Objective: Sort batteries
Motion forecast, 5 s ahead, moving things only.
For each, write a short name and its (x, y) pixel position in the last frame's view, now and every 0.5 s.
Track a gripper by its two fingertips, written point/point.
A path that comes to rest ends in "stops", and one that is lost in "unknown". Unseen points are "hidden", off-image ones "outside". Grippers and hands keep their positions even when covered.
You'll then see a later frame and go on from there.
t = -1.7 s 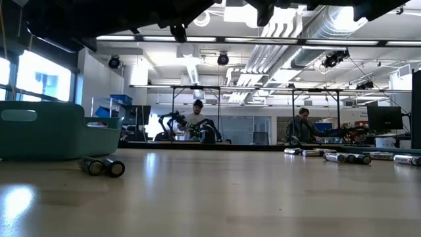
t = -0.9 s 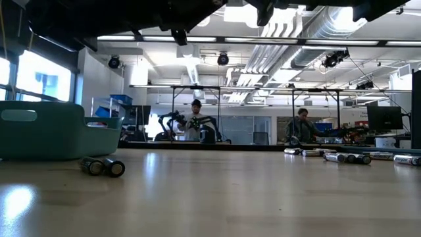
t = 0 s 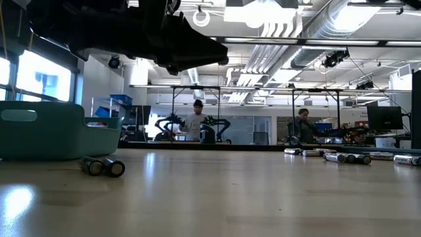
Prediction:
silver and black battery: (293, 151) (293, 151) (293, 151) (293, 151) (293, 151) (293, 151) (293, 151) (293, 151) (284, 151) (266, 152) (246, 153)
robot's left gripper: (225, 57)/(227, 53) (226, 60)/(228, 56) (226, 54)/(229, 50) (199, 39)/(201, 39) (182, 1)/(180, 1) (170, 46)/(170, 44) (150, 90)/(150, 89) (159, 88)/(159, 87) (165, 83)/(165, 81) (165, 81)/(166, 79) (180, 68)/(181, 66)
robot's right gripper: outside outside outside outside outside (302, 70)/(308, 73) (302, 126)/(308, 126) (297, 156)/(309, 156) (301, 157)/(303, 156) (329, 121)/(330, 121) outside

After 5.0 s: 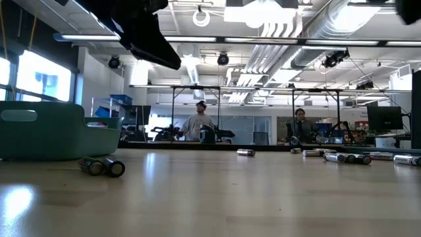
silver and black battery: (246, 153) (227, 153) (208, 153) (200, 154) (195, 139) (124, 80) hidden hidden hidden hidden hidden
robot's left gripper: (180, 68)/(181, 66) (198, 123)/(197, 126) (206, 122)/(199, 129) (196, 157)/(190, 162) (194, 151)/(193, 152) (139, 62)/(139, 61) (54, 106)/(54, 106) (65, 134)/(66, 135) (66, 139)/(67, 140) (102, 98)/(104, 96) (165, 44)/(160, 40)
robot's right gripper: outside outside outside outside outside (265, 37)/(271, 39) (259, 43)/(262, 46) (259, 44)/(263, 46) (260, 45)/(263, 47) (264, 57)/(267, 57) (265, 58)/(268, 58)

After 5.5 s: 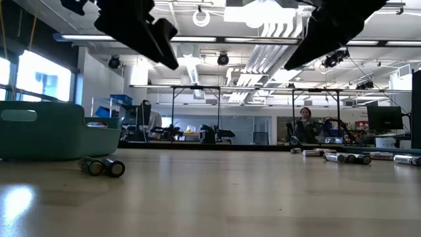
silver and black battery: (408, 160) (408, 160) (408, 160) (408, 160) (408, 160) (408, 160) (401, 160) (357, 110) (313, 59) (270, 9) (270, 15)
robot's left gripper: (176, 68)/(162, 62) (205, 72)/(202, 70) (246, 101)/(248, 102) (235, 121)/(239, 123) (236, 121)/(240, 122) (239, 117)/(244, 118) (239, 117)/(244, 117) (239, 117)/(244, 117) (252, 90)/(258, 86) outside (259, 12)/(266, 2)
robot's right gripper: (286, 70)/(286, 69) (314, 75)/(308, 82) (324, 123)/(336, 126) (358, 142)/(372, 142) (404, 164)/(419, 162) (406, 170)/(417, 169) (404, 170)/(407, 169) (384, 155)/(386, 154) (290, 89)/(291, 90) (268, 12)/(267, 14) (268, 15)/(268, 17)

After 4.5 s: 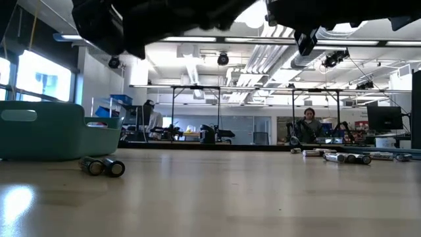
silver and black battery: (270, 9) (270, 15) (268, 17) (266, 19) (263, 20) (264, 20) (259, 30) (145, 68) hidden hidden hidden
robot's left gripper: outside (259, 12)/(266, 2) (260, 23)/(265, 5) (263, 26)/(267, 13) (267, 18)/(269, 10) (269, 12)/(269, 9) (263, 19)/(264, 16) (155, 65)/(156, 64) (77, 121)/(78, 121) (67, 148)/(69, 150) (87, 125)/(92, 125)
robot's right gripper: (268, 12)/(267, 14) (268, 15)/(268, 17) (263, 30)/(262, 31) (261, 22)/(261, 24) (261, 19)/(261, 21) (261, 20)/(261, 22) (264, 47)/(262, 58) (267, 69)/(268, 79) (267, 68)/(267, 78) (270, 74)/(270, 83) (307, 83)/(309, 91)

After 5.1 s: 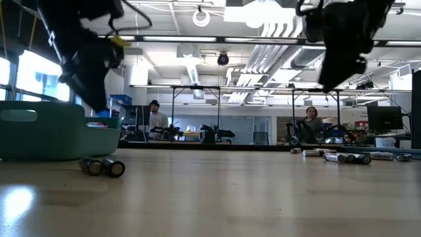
silver and black battery: (378, 156) (378, 156) (378, 156) (379, 156) (370, 156) (299, 99) hidden hidden hidden (110, 84) hidden
robot's left gripper: (99, 111)/(104, 110) (155, 63)/(159, 59) (177, 72)/(180, 69) (209, 62)/(213, 54) (205, 65)/(211, 59) (211, 74)/(216, 69) (227, 26)/(233, 13) (231, 13)/outside (232, 11)/(233, 6) (154, 62)/(155, 61) (77, 125)/(78, 126)
robot's right gripper: (321, 85)/(325, 93) (377, 134)/(388, 133) (370, 152)/(382, 150) (360, 163)/(369, 160) (357, 161)/(358, 161) (287, 109)/(287, 109) outside outside outside (216, 16)/(218, 28) (216, 16)/(218, 28)

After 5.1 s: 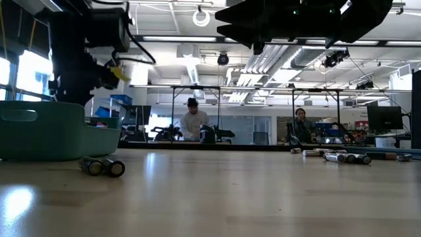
silver and black battery: (404, 157) (404, 157) (404, 157) (404, 157) (404, 157) (404, 157) (404, 157) (399, 157) (385, 157) (374, 157) (365, 157)
black and copper battery: (381, 156) (381, 156) (381, 156) (381, 156) (381, 156) (381, 156) (381, 156) (377, 156) (369, 156) (364, 155) hidden
robot's left gripper: (76, 131)/(76, 131) (65, 147)/(65, 148) (67, 147)/(68, 149) (74, 132)/(76, 134) (138, 70)/(142, 66) (177, 55)/(179, 51) (180, 73)/(181, 71) stops
robot's right gripper: (216, 16)/(218, 28) (216, 19)/(218, 32) (217, 35)/(218, 46) (235, 59)/(240, 69) (353, 119)/(352, 121) (413, 147)/(403, 142) outside/(412, 147) (420, 164)/(409, 155) (392, 151)/(382, 145) (389, 163)/(380, 156) (376, 160)/(376, 159)

